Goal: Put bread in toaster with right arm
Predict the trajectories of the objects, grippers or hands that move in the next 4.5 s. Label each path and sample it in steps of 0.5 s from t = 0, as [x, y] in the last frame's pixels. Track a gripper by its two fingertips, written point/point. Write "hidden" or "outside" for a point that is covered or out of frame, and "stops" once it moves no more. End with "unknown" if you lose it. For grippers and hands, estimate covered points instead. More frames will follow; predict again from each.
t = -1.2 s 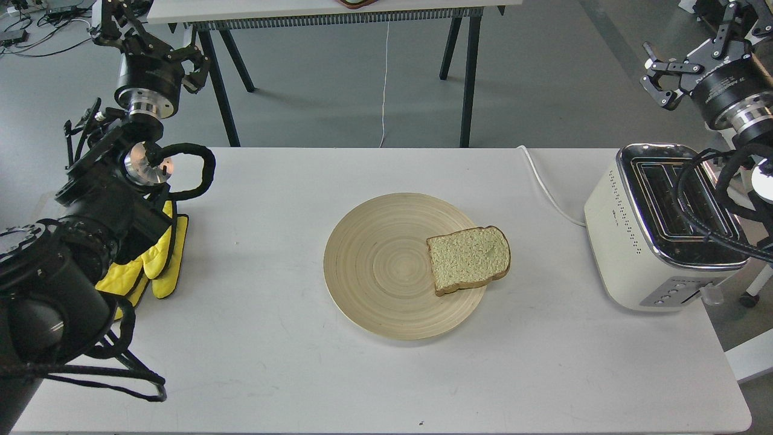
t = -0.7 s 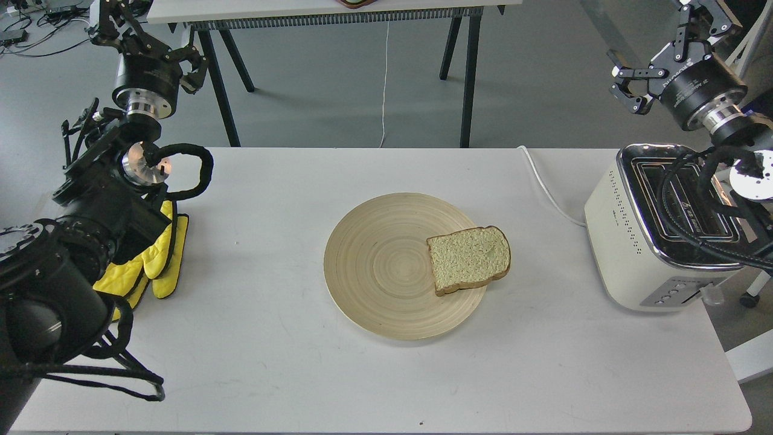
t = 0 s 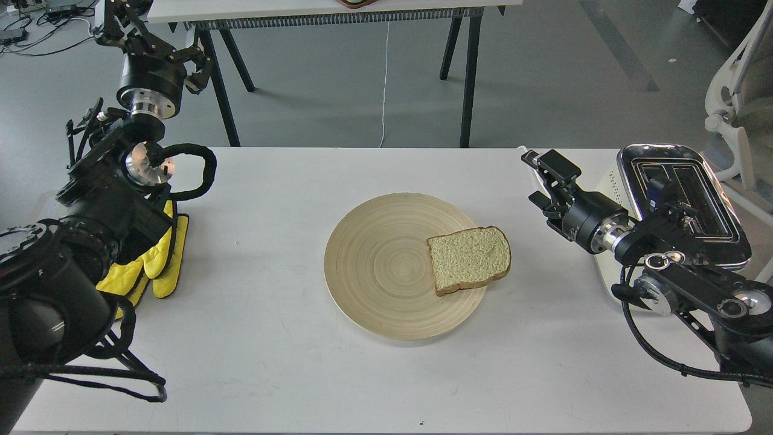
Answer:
slice of bread: [467, 260] [467, 260] [466, 259] [483, 236] [569, 184] [713, 152] [684, 183] [661, 201] stops
robot's right gripper: [529, 157]/[534, 193] [504, 209]/[517, 235] [494, 237]/[498, 245] [499, 234]/[499, 235] [614, 130]/[616, 131] [747, 120]/[750, 121] [705, 156]/[718, 161] [694, 94]/[723, 124] outside/[630, 48] [671, 1]/[614, 52]

